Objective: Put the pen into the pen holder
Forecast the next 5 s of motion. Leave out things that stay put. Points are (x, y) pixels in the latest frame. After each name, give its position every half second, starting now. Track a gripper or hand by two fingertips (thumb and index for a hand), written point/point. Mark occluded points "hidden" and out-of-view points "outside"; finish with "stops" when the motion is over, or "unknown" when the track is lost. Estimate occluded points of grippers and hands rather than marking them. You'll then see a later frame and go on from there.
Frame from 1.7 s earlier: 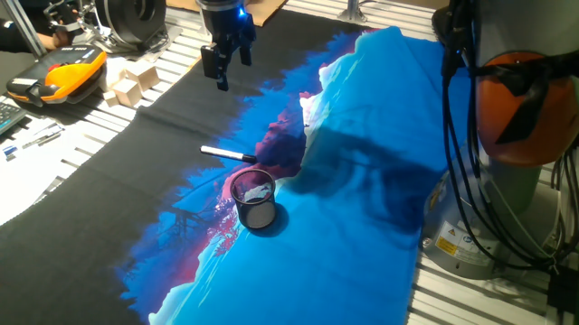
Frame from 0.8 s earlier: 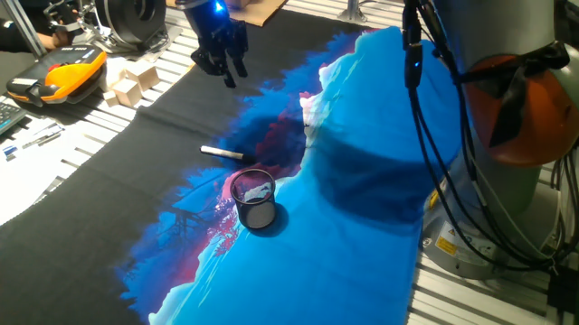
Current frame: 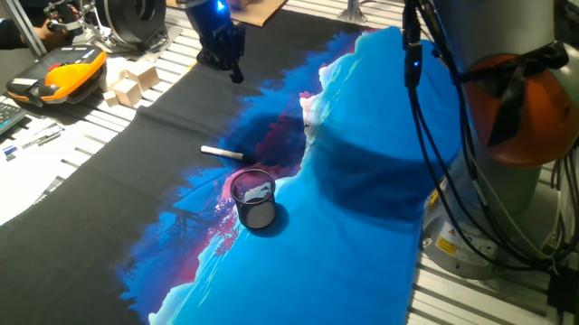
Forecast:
person's hand: (57, 29)/(67, 31) (55, 27)/(66, 30) (54, 26)/(65, 29) (53, 24)/(64, 27) (48, 19)/(60, 23) outside outside outside outside (12, 20)/(21, 13) (13, 23)/(23, 17)
gripper: (238, 79)/(238, 79) (239, 79)/(239, 79) (239, 78)/(239, 78) (239, 78)/(239, 78) (238, 79)/(238, 79) (237, 78)/(237, 78) (237, 78)/(237, 78) (233, 82)/(235, 79) (223, 95)/(226, 93) (216, 117)/(225, 106) (215, 133)/(225, 119)

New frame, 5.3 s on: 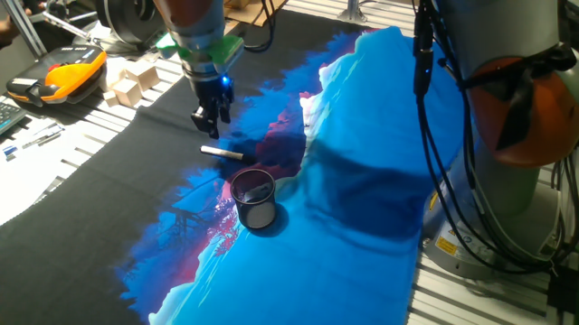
white marker pen with black cap: (228, 154) (228, 154) (228, 154) (228, 154) (228, 154) (228, 154) (228, 154) (228, 153) (230, 147) (237, 130) (246, 121)
gripper: (215, 134)/(225, 121) (214, 134)/(225, 120) (215, 134)/(225, 121) (212, 142)/(221, 129) (213, 150)/(221, 136) (214, 156)/(222, 142) (215, 157)/(222, 143) (217, 155)/(221, 147) (217, 150)/(220, 146) (223, 133)/(226, 129) (235, 118)/(239, 115)

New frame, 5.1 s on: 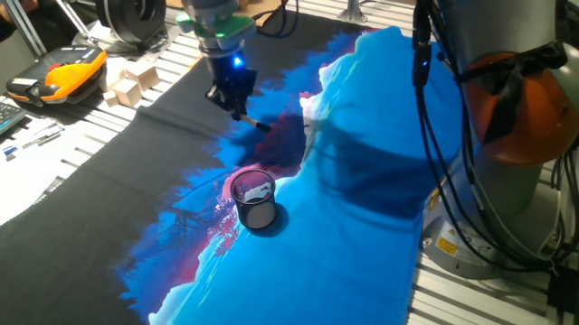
white marker pen with black cap: (248, 120) (253, 117) (257, 115) (257, 115) (255, 115) (255, 114) (255, 115) (257, 121) (258, 126) (259, 129) (259, 133)
gripper: (236, 117)/(241, 114) (242, 112)/(248, 109) (248, 108)/(254, 106) (249, 106)/(256, 104) (250, 106)/(256, 105) (249, 106)/(256, 106) (249, 106)/(256, 105) (253, 110)/(259, 109) (255, 119)/(262, 118) (257, 125)/(263, 125) (256, 125)/(263, 125)

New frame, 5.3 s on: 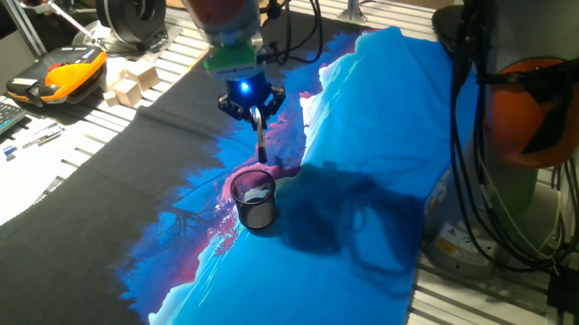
white marker pen with black cap: (260, 135) (260, 135) (264, 127) (267, 125) (268, 123) (268, 121) (268, 121) (266, 124) (263, 132) (260, 141) (257, 146)
gripper: (256, 125)/(263, 125) (256, 126)/(263, 125) (260, 118)/(266, 117) (266, 113)/(273, 113) (265, 114)/(272, 113) (265, 114)/(272, 113) (264, 114)/(272, 113) (265, 114)/(272, 113) (260, 115)/(267, 114) (259, 123)/(265, 122) (257, 131)/(263, 131)

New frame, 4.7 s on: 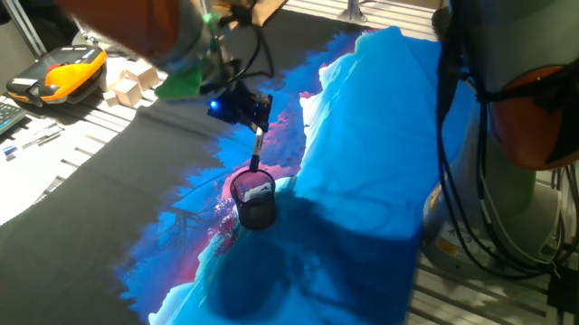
white marker pen with black cap: (259, 144) (257, 147) (259, 151) (259, 156) (259, 158) (258, 161) (258, 162) (258, 167) (258, 179) (258, 187) (258, 187)
gripper: (258, 125)/(265, 125) (256, 132)/(262, 131) (257, 139)/(262, 139) (258, 144)/(263, 144) (257, 146)/(262, 146) (258, 149)/(262, 150) (257, 150)/(262, 150) (257, 150)/(262, 151) (255, 150)/(264, 151) (254, 148)/(264, 149) (253, 139)/(265, 139)

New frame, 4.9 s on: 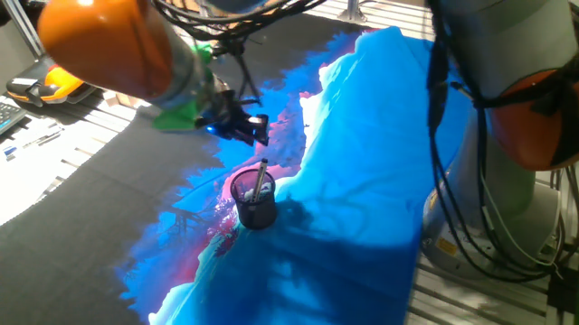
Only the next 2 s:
gripper: (253, 140)/(265, 140) (254, 131)/(265, 130) (257, 125)/(262, 124) (259, 120)/(259, 120) (255, 114)/(255, 114)

